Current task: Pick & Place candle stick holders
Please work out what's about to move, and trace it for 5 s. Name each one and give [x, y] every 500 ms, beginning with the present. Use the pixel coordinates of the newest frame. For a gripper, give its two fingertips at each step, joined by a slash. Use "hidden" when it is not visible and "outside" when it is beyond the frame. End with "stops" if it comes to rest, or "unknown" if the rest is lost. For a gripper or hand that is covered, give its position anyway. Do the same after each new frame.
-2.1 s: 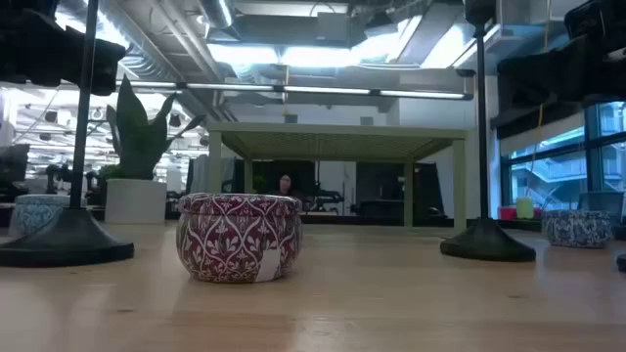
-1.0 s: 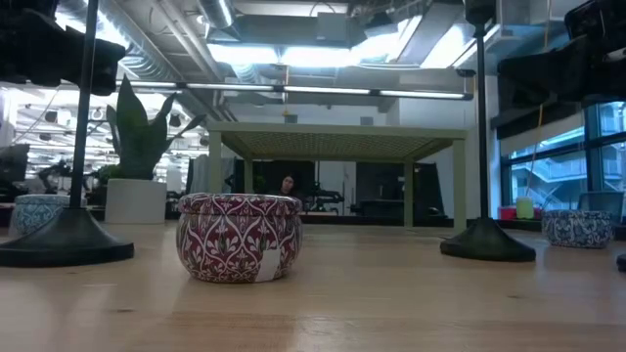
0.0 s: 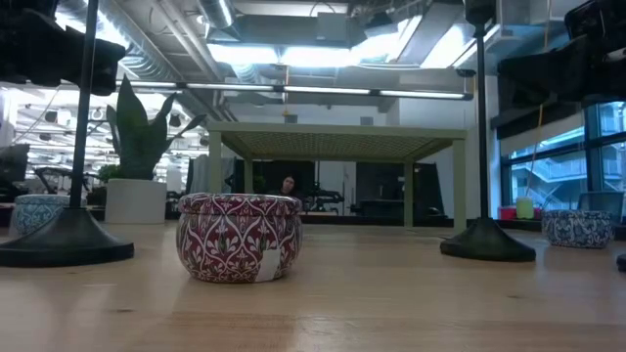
robot's left gripper: [121, 52]/[120, 52] [121, 52]/[120, 52] [121, 52]/[120, 52] [121, 45]/[121, 45] [124, 17]/[124, 17] outside outside outside [120, 3]/outside [135, 27]/outside [136, 15]/outside
robot's right gripper: [499, 66]/[497, 67] [499, 66]/[497, 67] [499, 66]/[497, 67] [511, 44]/[509, 46] [510, 8]/[507, 11] outside outside stops

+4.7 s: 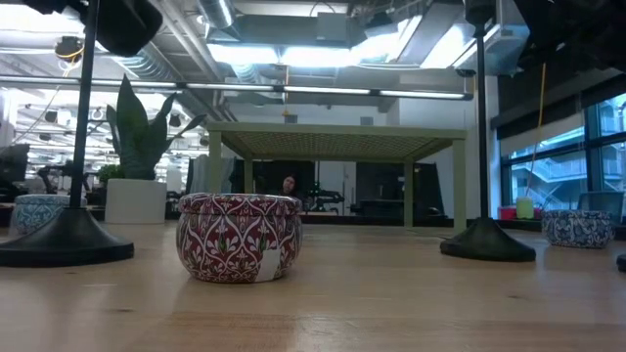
black candlestick holder: [80, 135] [80, 135] [83, 135] [128, 83] [247, 28] [270, 41] [268, 67] [269, 76] stops
robot's left gripper: [139, 32]/outside [135, 14]/outside outside outside outside outside [270, 41]/[272, 39] [272, 49]/[274, 48] [269, 56]/[274, 53] [263, 56]/[270, 52] [239, 19]/[242, 9]

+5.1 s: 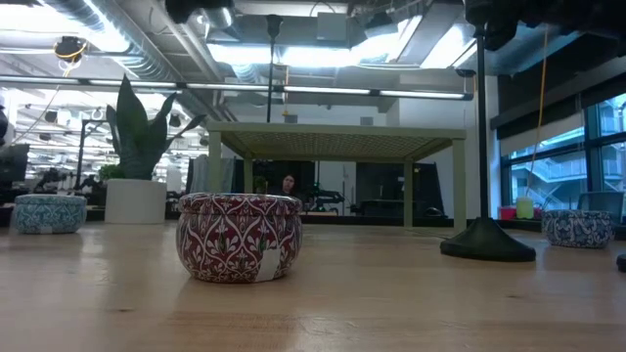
robot's left gripper: [231, 4]/outside outside outside outside outside outside outside outside outside outside outside

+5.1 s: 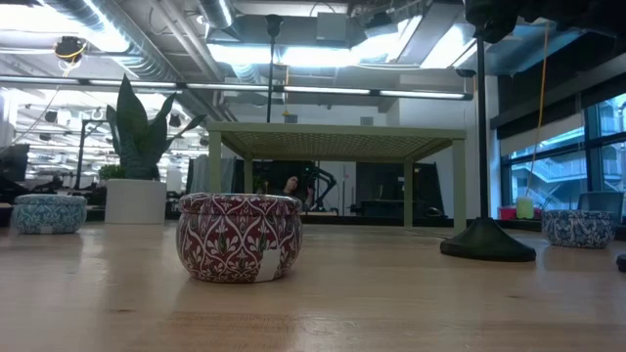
black candlestick holder: hidden hidden [119, 47] [158, 47] [203, 47] [244, 46] [240, 39] [236, 31] [190, 40] [88, 93] [75, 120]
robot's left gripper: outside outside outside outside outside outside outside outside outside outside [66, 16]/[66, 14]

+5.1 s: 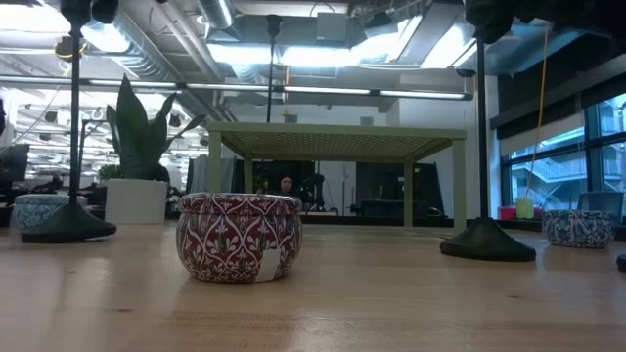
black candlestick holder: [74, 123] [75, 123] [86, 123] [87, 123] [86, 123] [86, 123] [86, 123] [87, 122] [92, 112] [123, 63] [193, 19]
robot's left gripper: [69, 18]/[70, 16] [76, 28]/[75, 18] [74, 13]/outside outside outside [58, 55]/[52, 46] [87, 73]/[83, 66] [108, 65]/[107, 58] [114, 79]/[114, 77] outside outside
robot's right gripper: outside outside outside outside outside outside outside/[448, 0] stops

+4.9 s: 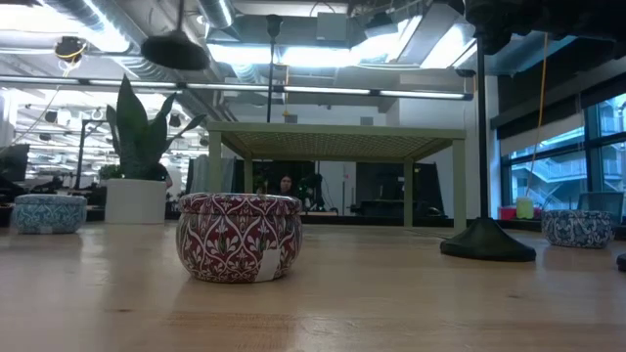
black candlestick holder: [179, 20] [248, 15] [257, 39] [256, 57] [260, 63] stops
robot's left gripper: outside outside outside [268, 19]/[269, 18] [274, 31]/[275, 30] [270, 38]/[272, 34] [270, 34]/[273, 29] [271, 15]/[274, 7] outside outside [199, 3]/outside
robot's right gripper: outside/[448, 0] outside outside outside outside outside outside outside outside outside outside

